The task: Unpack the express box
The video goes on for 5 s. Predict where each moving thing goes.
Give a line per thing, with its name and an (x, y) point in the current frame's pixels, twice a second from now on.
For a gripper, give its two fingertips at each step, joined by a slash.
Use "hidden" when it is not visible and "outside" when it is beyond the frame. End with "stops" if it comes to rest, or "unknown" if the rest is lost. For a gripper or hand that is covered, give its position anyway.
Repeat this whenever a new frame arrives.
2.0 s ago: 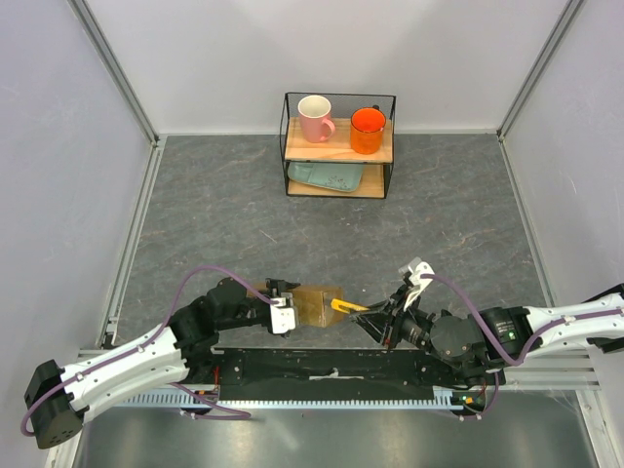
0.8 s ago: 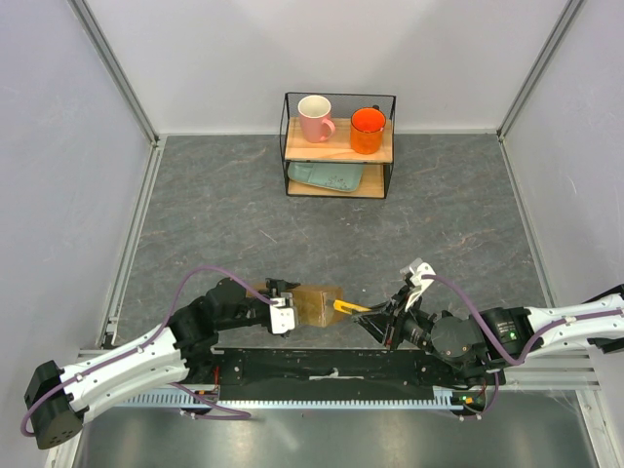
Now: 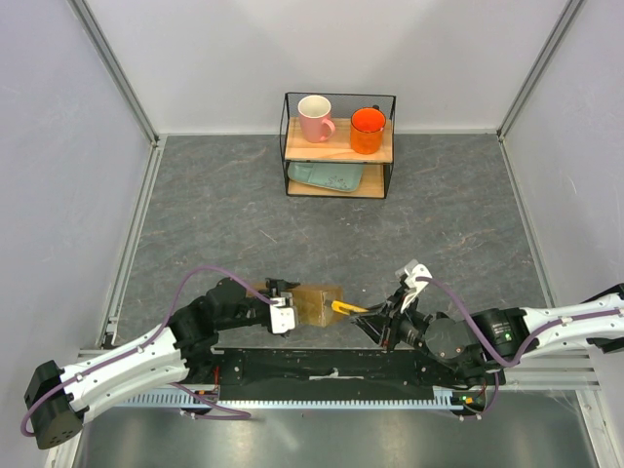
brown cardboard box: (295, 304) (294, 307) (293, 310) (292, 306) (292, 302) (295, 297) (297, 292) (295, 296) (290, 305) (285, 314) (285, 315)
yellow utility knife: (358, 312) (356, 315) (355, 319) (351, 324) (350, 329) (351, 331) (352, 334) (350, 332) (344, 331) (338, 330) (333, 310)
robot's left gripper: (300, 284)/(304, 313) (300, 286)/(303, 315) (297, 289)/(300, 318) (296, 284)/(300, 313) (296, 284)/(300, 312) (292, 276)/(298, 304) (293, 276)/(300, 304) (294, 297)/(298, 324) (295, 290)/(296, 324) (320, 292)/(306, 331) (315, 313)/(306, 331)
robot's right gripper: (351, 316)/(353, 314) (350, 319)/(353, 317) (347, 324)/(350, 322) (346, 339)/(349, 337) (346, 342)/(349, 340) (351, 356)/(353, 353) (352, 352)/(355, 350) (357, 337)/(360, 334) (371, 335)/(374, 332) (349, 341)/(352, 338) (324, 337)/(327, 334)

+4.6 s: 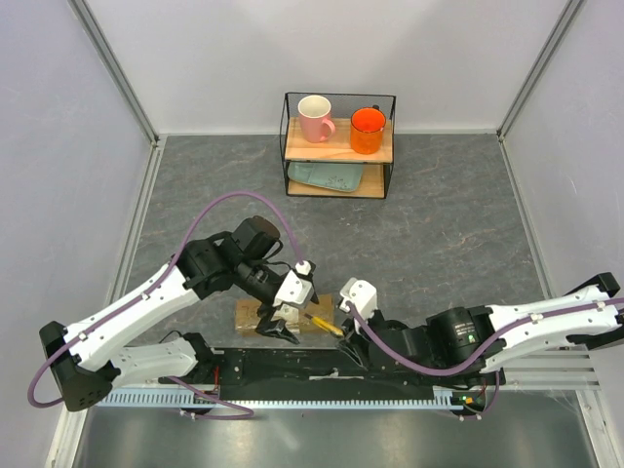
yellow utility knife: (331, 329) (334, 302) (337, 275) (340, 251) (333, 261) (324, 269) (324, 268) (327, 264) (330, 264) (332, 263) (362, 261)
robot's left gripper: (319, 304)/(300, 341) (311, 322)/(310, 323) (314, 294)/(314, 295) (318, 265)/(318, 266) (314, 276)/(314, 277) (308, 287)/(307, 288) (305, 283)/(305, 284) (306, 283)/(305, 284) (304, 284)/(304, 285) (306, 280)/(297, 300) (295, 269)/(298, 303)
robot's right gripper: (337, 340)/(340, 337) (325, 335)/(327, 331) (332, 314)/(356, 278) (336, 304)/(361, 269) (311, 283)/(337, 249) (299, 272)/(311, 251) (289, 282)/(302, 259) (294, 268)/(301, 255) (287, 269)/(291, 261) (285, 272)/(287, 266) (356, 253)/(359, 248)

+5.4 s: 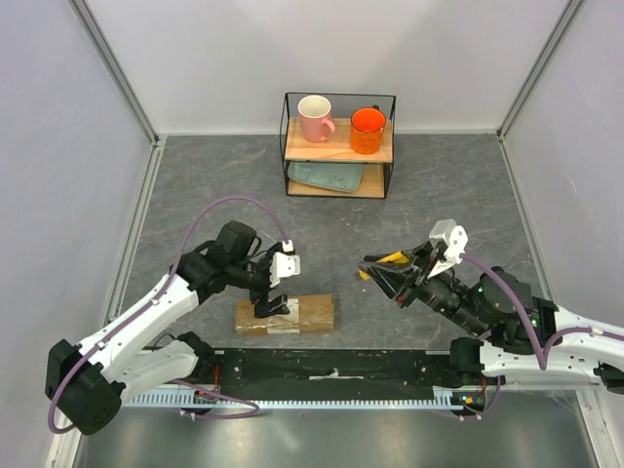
brown cardboard box: (285, 315) (285, 315) (285, 315) (285, 316) (285, 317) (286, 318) (288, 316) (299, 305) (310, 293) (312, 289) (303, 287)
yellow utility knife: (386, 263) (388, 264) (388, 266) (387, 269) (390, 270) (399, 269) (406, 265) (398, 249) (391, 232) (362, 236) (339, 248)
robot's left gripper: (288, 276)/(290, 310) (289, 288)/(289, 321) (289, 294)/(288, 327) (286, 301)/(285, 334) (291, 306)/(287, 338) (296, 308)/(287, 337) (295, 312)/(286, 337) (315, 269)/(313, 296) (308, 218)/(325, 246) (320, 264)/(332, 292) (317, 265)/(330, 292)
robot's right gripper: (358, 261)/(361, 257) (361, 262)/(364, 258) (360, 263)/(364, 259) (359, 264)/(363, 260) (363, 268)/(367, 264) (373, 266)/(376, 262) (380, 264)/(383, 261) (386, 238)/(390, 234) (373, 213)/(377, 208) (321, 243)/(325, 238) (317, 246)/(321, 242)

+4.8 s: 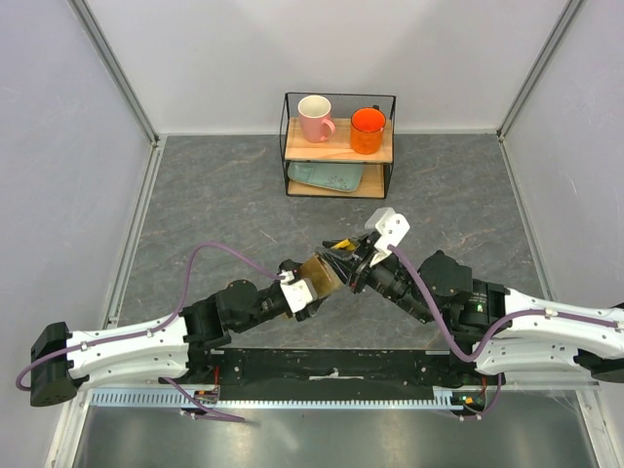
robot's right gripper: (317, 246)/(321, 242) (320, 247)/(323, 243) (317, 248)/(321, 243) (318, 250)/(322, 246) (329, 260)/(333, 256) (327, 252)/(331, 248) (312, 245)/(316, 241) (314, 241)/(319, 237) (314, 242)/(318, 238) (315, 244)/(320, 240) (322, 251)/(327, 247)

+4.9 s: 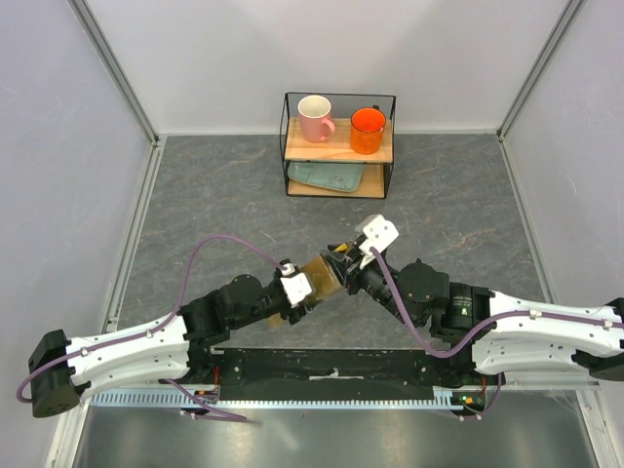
brown cardboard box: (300, 290) (300, 296) (300, 300) (296, 271) (302, 278) (304, 293) (305, 307) (307, 322) (292, 333) stops
yellow utility knife: (340, 251) (348, 262) (354, 272) (356, 298) (365, 290) (356, 309) (347, 330) (337, 351) (333, 350) (326, 349) (322, 348)
robot's left gripper: (309, 271)/(322, 296) (310, 274)/(321, 300) (312, 279)/(321, 306) (293, 255)/(310, 276) (304, 264)/(318, 288) (329, 314)/(326, 335) (320, 340)/(316, 360) (321, 323)/(317, 346) (304, 336)/(295, 358) stops
robot's right gripper: (322, 251)/(326, 247) (330, 263)/(335, 260) (335, 274)/(340, 271) (340, 299)/(344, 296) (349, 290)/(353, 287) (361, 305)/(363, 299) (325, 333)/(325, 326) (319, 352)/(317, 345) (318, 351)/(316, 344) (307, 349)/(305, 343) (306, 350)/(304, 343)

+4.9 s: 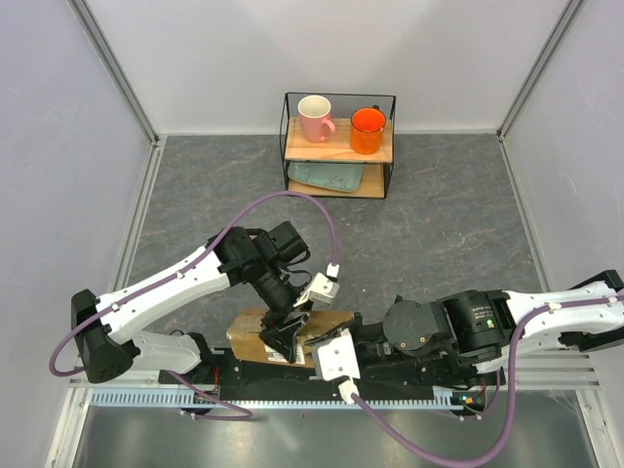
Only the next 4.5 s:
robot's right gripper: (305, 350)/(304, 344) (306, 340)/(305, 333) (307, 339)/(306, 332) (310, 340)/(310, 333) (310, 338)/(310, 331) (310, 338)/(310, 331) (311, 337)/(311, 330) (309, 336)/(309, 329) stops

